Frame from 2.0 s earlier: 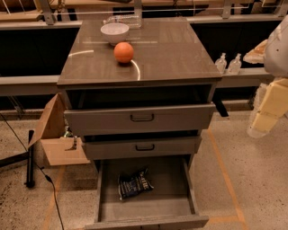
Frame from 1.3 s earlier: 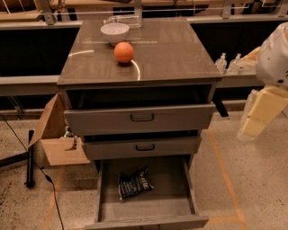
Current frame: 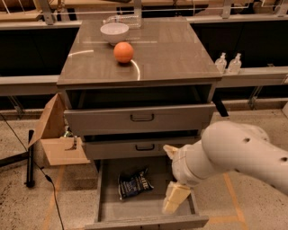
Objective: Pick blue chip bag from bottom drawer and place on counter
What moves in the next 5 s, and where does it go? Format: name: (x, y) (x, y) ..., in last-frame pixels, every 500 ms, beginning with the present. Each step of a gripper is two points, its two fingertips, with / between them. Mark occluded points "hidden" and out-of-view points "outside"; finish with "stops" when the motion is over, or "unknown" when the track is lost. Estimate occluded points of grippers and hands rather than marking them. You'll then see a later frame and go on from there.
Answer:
robot gripper: (166, 212)/(164, 146) (162, 207)/(166, 144) (161, 207)/(169, 145) (166, 211)/(176, 158) (168, 204)/(180, 158) (157, 198)/(170, 157) (149, 204)/(162, 167) (148, 206)/(161, 169) (146, 207)/(160, 171) (141, 206)/(156, 173) (137, 206)/(153, 176)

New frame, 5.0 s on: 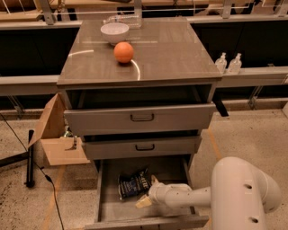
blue chip bag: (134, 184) (134, 184) (134, 184) (133, 185) (129, 186) (129, 185) (131, 185) (136, 184) (141, 186) (146, 183) (147, 178)
robot gripper: (137, 206)/(153, 176) (132, 203)/(151, 176) (129, 200)/(150, 176) (128, 197)/(147, 177) (129, 190)/(140, 179) (132, 187)/(140, 180) (135, 185)/(141, 179) (141, 184)/(147, 178) (146, 186)/(152, 179) (152, 181)/(158, 173) (154, 177)/(159, 168)

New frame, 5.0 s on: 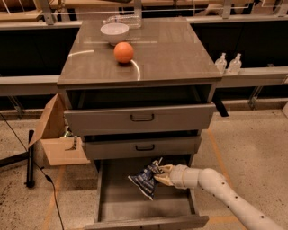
blue chip bag: (147, 178) (148, 175) (153, 166) (158, 155) (163, 139) (164, 122) (164, 104) (167, 88) (171, 72) (165, 65) (159, 57)
robot gripper: (154, 177)/(159, 168) (155, 174)/(161, 165) (160, 167)/(167, 158) (167, 156)/(174, 146) (173, 139)/(181, 129) (175, 122)/(183, 111) (175, 103)/(184, 92) (178, 87)/(187, 76) (181, 71)/(190, 59) (174, 63)/(183, 53) (168, 56)/(176, 46)

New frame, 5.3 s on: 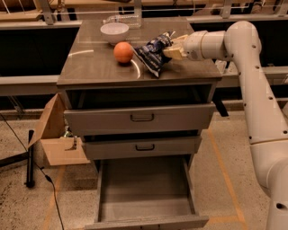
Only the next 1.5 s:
blue chip bag: (155, 53) (159, 52) stops
robot gripper: (163, 52)/(171, 41) (163, 54)/(176, 38) (168, 59)/(190, 35) (175, 66)/(209, 33)

